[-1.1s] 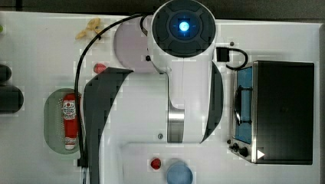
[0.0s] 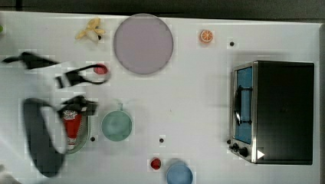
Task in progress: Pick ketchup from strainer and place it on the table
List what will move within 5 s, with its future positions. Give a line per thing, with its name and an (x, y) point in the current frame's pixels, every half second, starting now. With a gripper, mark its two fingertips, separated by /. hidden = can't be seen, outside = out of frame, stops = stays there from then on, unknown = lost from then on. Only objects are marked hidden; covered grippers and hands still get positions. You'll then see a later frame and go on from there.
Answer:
red ketchup bottle: (72, 120) (72, 120) (72, 120) (73, 120) (74, 120) (73, 119) (50, 107) (52, 88) (111, 63) (171, 58) hidden
gripper: (87, 106)/(56, 95) (46, 125)/(16, 123) (58, 124)/(32, 125) (77, 123)/(55, 123) (83, 121)/(64, 119) (80, 121)/(66, 120) (53, 112)/(35, 108) (55, 95)/(35, 88) (123, 68)/(106, 59) (189, 69)/(173, 60) (191, 78)/(176, 70)

